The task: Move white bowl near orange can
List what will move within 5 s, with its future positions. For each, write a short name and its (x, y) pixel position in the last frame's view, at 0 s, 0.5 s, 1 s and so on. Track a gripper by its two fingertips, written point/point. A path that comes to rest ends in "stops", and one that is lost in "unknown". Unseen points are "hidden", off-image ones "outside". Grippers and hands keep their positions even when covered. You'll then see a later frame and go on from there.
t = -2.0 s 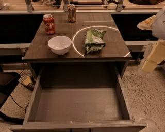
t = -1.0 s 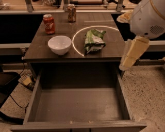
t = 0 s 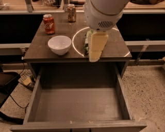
white bowl: (60, 45) (60, 45) (60, 45) (60, 45) (60, 45) (60, 45) (60, 45) (59, 47) (59, 48) (60, 44) (64, 34)
robot gripper with yellow fingers: (93, 61)/(84, 8) (90, 59)/(82, 7) (81, 59)/(77, 12) (76, 64)/(74, 25) (72, 65)/(70, 32) (68, 63)/(67, 36) (63, 62)/(64, 39) (63, 59)/(64, 45) (63, 56)/(63, 51) (64, 52)/(64, 48) (68, 41)/(68, 36)

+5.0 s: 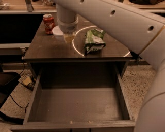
white bowl: (64, 34) (70, 22) (77, 15) (83, 8) (84, 7) (84, 9) (85, 12) (85, 15) (85, 17) (84, 18) (84, 20)
robot gripper with yellow fingers: (68, 41)/(68, 36) (74, 30)/(74, 25) (80, 22)/(80, 18) (85, 16)/(85, 12) (86, 15)/(86, 11) (85, 17)/(85, 12) (86, 19)/(86, 15) (86, 23)/(85, 18) (85, 24)/(85, 19) (84, 25)/(84, 21) (84, 28)/(84, 21)

